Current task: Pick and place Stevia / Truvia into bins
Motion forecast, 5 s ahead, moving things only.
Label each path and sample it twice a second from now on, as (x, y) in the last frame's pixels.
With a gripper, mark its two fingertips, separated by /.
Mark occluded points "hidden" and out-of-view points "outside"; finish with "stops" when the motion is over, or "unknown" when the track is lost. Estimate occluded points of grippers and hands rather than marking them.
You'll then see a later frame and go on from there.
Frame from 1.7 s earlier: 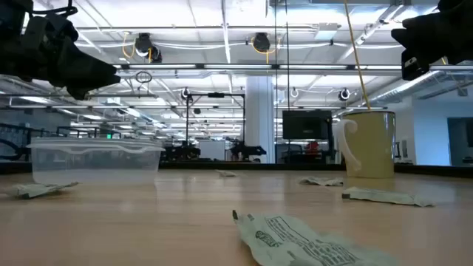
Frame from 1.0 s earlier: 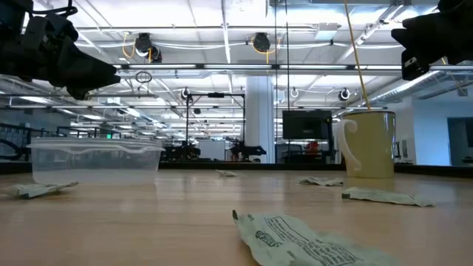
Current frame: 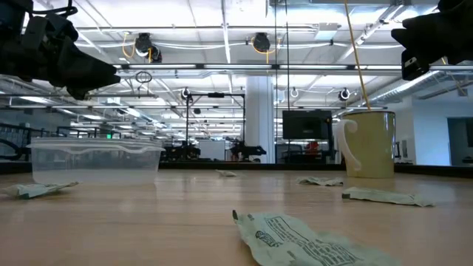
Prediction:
robot's left gripper: (120, 78)/(116, 70) (120, 78)/(116, 70) (120, 78)/(116, 70) (120, 78)/(116, 70) (122, 63)/(118, 51) (120, 39)/(118, 26) (120, 48)/(121, 38) (123, 29)/(122, 20) (139, 74)/(139, 70) (144, 83)/(147, 77) (141, 138)/(146, 136)
robot's right gripper: (402, 34)/(393, 42) (402, 34)/(393, 42) (402, 34)/(393, 42) (402, 34)/(393, 42) (402, 34)/(393, 42) (402, 34)/(393, 42) (402, 24)/(393, 34) outside/(396, 7) outside/(390, 6) (383, 15)/(380, 23) (352, 26)/(352, 30)

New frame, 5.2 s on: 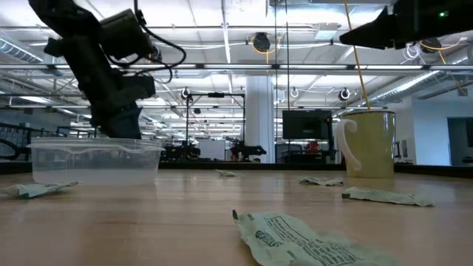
green sweetener packet: hidden hidden hidden (132, 101) (132, 144) (131, 170) (129, 177) stops
green sweetener packet: (321, 181) (321, 181) (321, 181) (321, 181) (321, 181) (321, 181) (321, 181) (321, 181) (314, 180) (310, 178) (259, 96)
robot's left gripper: (138, 153)/(143, 152) (137, 171)/(142, 171) (138, 170)/(139, 170) (152, 98)/(152, 98) (131, 157)/(131, 157) (147, 158)/(147, 158) (149, 152)/(148, 151) (184, 74)/(184, 70) (191, 65)/(191, 63) (191, 66)/(191, 63) (196, 58)/(198, 50)
robot's right gripper: (339, 44)/(340, 45) (332, 48)/(336, 50) (331, 50)/(336, 52) (331, 49)/(336, 51) (331, 46)/(335, 49) (319, 49)/(322, 51) (300, 73)/(299, 73) (317, 146)/(309, 144) (305, 188)/(301, 182) (303, 184)/(302, 184) (254, 100)/(254, 100)

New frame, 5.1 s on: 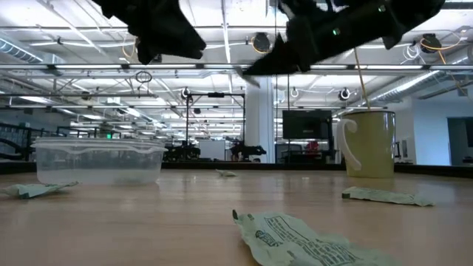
green sweetener packet: (246, 76) (236, 50) (234, 43) (235, 41) (235, 44) (233, 42) (232, 45) (196, 56) (131, 101) (102, 138) (97, 162)
robot's left gripper: (203, 54)/(206, 46) (226, 51)/(230, 42) (226, 56)/(231, 49) (232, 51)/(236, 43) (232, 50)/(236, 43) (232, 51)/(236, 44) (235, 49)/(235, 48) (205, 62)/(205, 62) (99, 121)/(100, 120) (75, 154)/(79, 151) (105, 124)/(109, 120)
robot's right gripper: (243, 77)/(243, 77) (235, 52)/(235, 52) (234, 45)/(234, 45) (234, 44)/(234, 44) (235, 47)/(235, 47) (234, 42)/(234, 42) (232, 43)/(234, 44) (241, 53)/(247, 50) (250, 75)/(253, 69) stops

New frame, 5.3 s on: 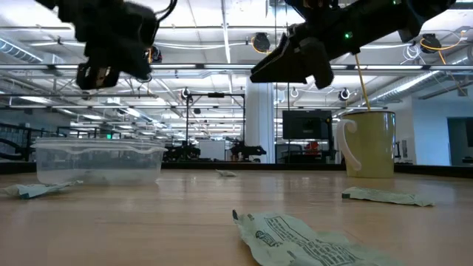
green sweetener packet: (226, 174) (226, 174) (226, 174) (225, 171) (224, 165) (207, 137) (142, 82) (114, 109) (100, 157) (90, 177) (90, 177)
robot's left gripper: (149, 77)/(152, 71) (178, 67)/(180, 63) (182, 70)/(184, 67) (179, 72)/(181, 69) (178, 73)/(180, 70) (176, 73)/(178, 70) (152, 31)/(154, 28) (143, 17)/(144, 13) (143, 24)/(144, 20) (61, 59)/(61, 55) outside
robot's right gripper: (252, 86)/(253, 80) (245, 101)/(244, 102) (223, 155)/(226, 150) (222, 175)/(224, 169) (228, 175)/(228, 175) (218, 144)/(218, 144) (144, 77)/(144, 77) (119, 141)/(119, 141) (121, 142)/(123, 140) (177, 86)/(176, 88) (267, 80)/(263, 83)

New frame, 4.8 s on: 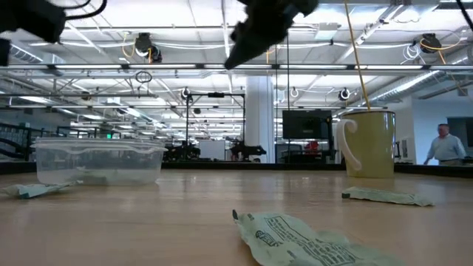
green sweetener packet: hidden hidden hidden hidden hidden (40, 135) (93, 142) (95, 172) stops
robot's left gripper: outside outside outside outside outside (73, 105)/(73, 105) (89, 125)/(88, 124) (89, 128)/(84, 126) (154, 72)/(151, 62) (170, 60)/(169, 48) (67, 124)/(68, 114)
robot's right gripper: (235, 70)/(232, 73) (282, 64)/(278, 67) (299, 42)/(294, 47) (298, 39)/(293, 44) (297, 36)/(293, 41) (297, 35)/(292, 40) (297, 36)/(292, 41) (298, 38)/(293, 43) (302, 51)/(297, 56) (311, 52)/(304, 58) (317, 74)/(310, 80)

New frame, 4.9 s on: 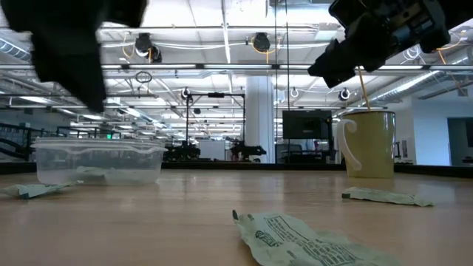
green sweetener packet: (37, 190) (37, 190) (39, 190) (41, 190) (43, 190) (43, 191) (40, 174) (75, 118) (107, 143) (109, 169) (109, 169)
robot's left gripper: (105, 110)/(106, 98) (6, 150)/(9, 144) outside (4, 187)/(0, 190) (43, 185)/(44, 187) (29, 188)/(28, 191) (20, 191)/(20, 191) (96, 100)/(95, 100) (112, 129)/(112, 130) (118, 128)/(113, 132) (152, 106)/(150, 109)
robot's right gripper: (316, 72)/(309, 78) (311, 75)/(304, 78) (286, 44)/(282, 47) (284, 41)/(280, 43) (285, 45)/(281, 48) (286, 48)/(282, 51) (286, 48)/(282, 51) (286, 48)/(282, 51) (288, 54)/(284, 57) (301, 66)/(294, 69) (365, 104)/(332, 111)

